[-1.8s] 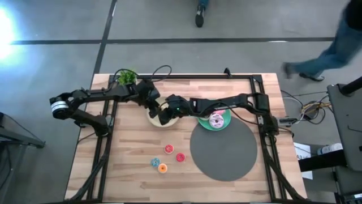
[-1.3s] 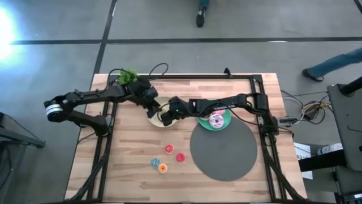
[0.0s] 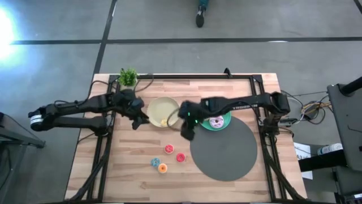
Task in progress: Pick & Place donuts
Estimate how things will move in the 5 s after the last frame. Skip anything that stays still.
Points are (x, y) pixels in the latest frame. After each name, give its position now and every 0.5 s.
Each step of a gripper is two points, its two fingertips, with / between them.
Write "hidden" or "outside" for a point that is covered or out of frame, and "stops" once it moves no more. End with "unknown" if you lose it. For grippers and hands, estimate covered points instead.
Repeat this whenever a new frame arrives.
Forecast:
robot's left gripper: (149, 119)/(150, 122) (146, 136)/(146, 140) (146, 138)/(146, 142) (146, 137)/(147, 142) (146, 137)/(147, 141) (149, 133)/(149, 137) (149, 131)/(150, 135) (149, 130)/(150, 134) (149, 129)/(150, 133) (151, 115)/(153, 119) (159, 114)/(161, 117)
robot's right gripper: (181, 128)/(182, 127) (183, 153)/(182, 147) (180, 157)/(180, 152) (182, 157)/(182, 152) (177, 147)/(177, 146) (177, 114)/(177, 114) (174, 116)/(176, 114) (171, 115)/(175, 110) (175, 120)/(178, 114) (171, 113)/(174, 108) (173, 115)/(176, 110)

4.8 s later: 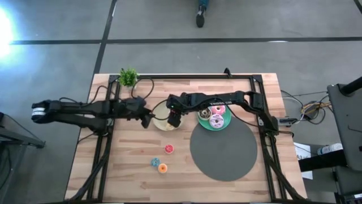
small pink donut: hidden hidden hidden hidden hidden hidden hidden hidden (165, 116) (161, 107) (156, 87)
robot's left gripper: (152, 112)/(155, 115) (165, 116)/(167, 120) (168, 117)/(170, 121) (159, 118)/(161, 122) (152, 125)/(154, 129) (152, 124)/(154, 128) (152, 123)/(154, 127) (152, 123)/(154, 127) (152, 120)/(154, 124) (149, 100)/(152, 105) (141, 85)/(145, 89)
robot's right gripper: (172, 114)/(175, 109) (173, 117)/(176, 112) (172, 118)/(175, 113) (176, 120)/(177, 114) (175, 120)/(177, 113) (175, 119)/(175, 114) (176, 119)/(176, 115) (177, 113)/(177, 112) (168, 115)/(168, 115) (161, 108)/(161, 108) (155, 78)/(155, 78)

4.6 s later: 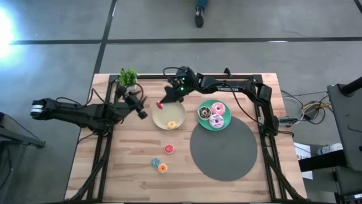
small pink donut: (159, 105) (155, 83) (153, 75) (152, 76) (152, 77) (152, 78) (154, 83) (159, 105) (163, 119) hidden hidden
robot's left gripper: (143, 92)/(146, 96) (142, 84)/(147, 88) (146, 83)/(150, 87) (146, 79)/(151, 83) (149, 77)/(154, 81) (150, 77)/(152, 79) (151, 79)/(151, 80) (158, 106)/(158, 106) (163, 120)/(163, 120) (162, 115)/(162, 115) (160, 117)/(160, 119)
robot's right gripper: (160, 103)/(160, 103) (155, 77)/(155, 77) (156, 73)/(156, 73) (156, 75)/(156, 75) (155, 76)/(155, 76) (155, 76)/(155, 76) (160, 80)/(162, 82) (194, 84)/(199, 84) (200, 88)/(205, 89) stops

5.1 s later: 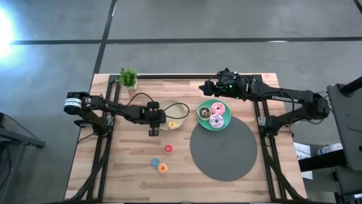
robot's left gripper: (161, 118)/(161, 121) (162, 118)/(162, 121) (156, 125)/(156, 128) (148, 134)/(148, 137) (146, 134)/(146, 137) (144, 134)/(144, 136) (144, 132)/(144, 135) stops
robot's right gripper: (199, 87)/(204, 88) (200, 87)/(204, 88) (192, 111)/(196, 110) (176, 145)/(181, 143) (170, 147)/(174, 143) (167, 148)/(171, 144) (165, 150)/(169, 146) (169, 150)/(173, 146) (166, 147)/(167, 146) (165, 149)/(165, 148) (166, 142)/(166, 142)

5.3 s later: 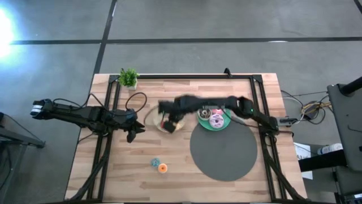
small blue donut: (155, 162) (155, 162) (155, 162) (155, 162) (155, 162) (155, 162) (155, 162) (155, 163) (156, 162) (157, 129) (161, 116)
robot's left gripper: (144, 127)/(145, 130) (144, 125)/(145, 128) (144, 125)/(145, 128) (144, 125)/(145, 128) (144, 133)/(144, 136) (150, 148)/(150, 151) (154, 154)/(154, 157) (155, 158)/(155, 162) (155, 158)/(156, 161) (158, 126)/(158, 126) (161, 115)/(161, 116)
robot's right gripper: (173, 119)/(173, 119) (181, 115)/(181, 115) (180, 116)/(183, 111) (176, 144)/(174, 137) (171, 160)/(170, 154) (184, 154)/(186, 148) (210, 145)/(214, 140) (220, 137)/(224, 132) stops

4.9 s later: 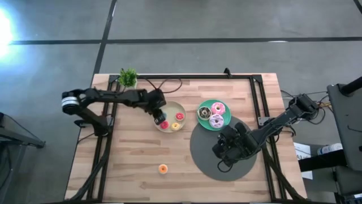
robot's left gripper: (162, 114)/(162, 114) (157, 109)/(159, 112) (155, 120)/(157, 124) (153, 148)/(155, 151) (151, 162)/(153, 166) (153, 163)/(154, 167) (154, 166)/(155, 170) (154, 167)/(155, 170) (158, 162)/(159, 166) (160, 161)/(161, 165) (160, 165)/(161, 168)
robot's right gripper: (218, 137)/(222, 134) (216, 138)/(220, 134) (193, 145)/(194, 139) (181, 166)/(180, 161) (179, 173)/(177, 168) (174, 175)/(175, 171) (171, 175)/(173, 173) (171, 175)/(173, 173) (166, 174)/(167, 172) stops

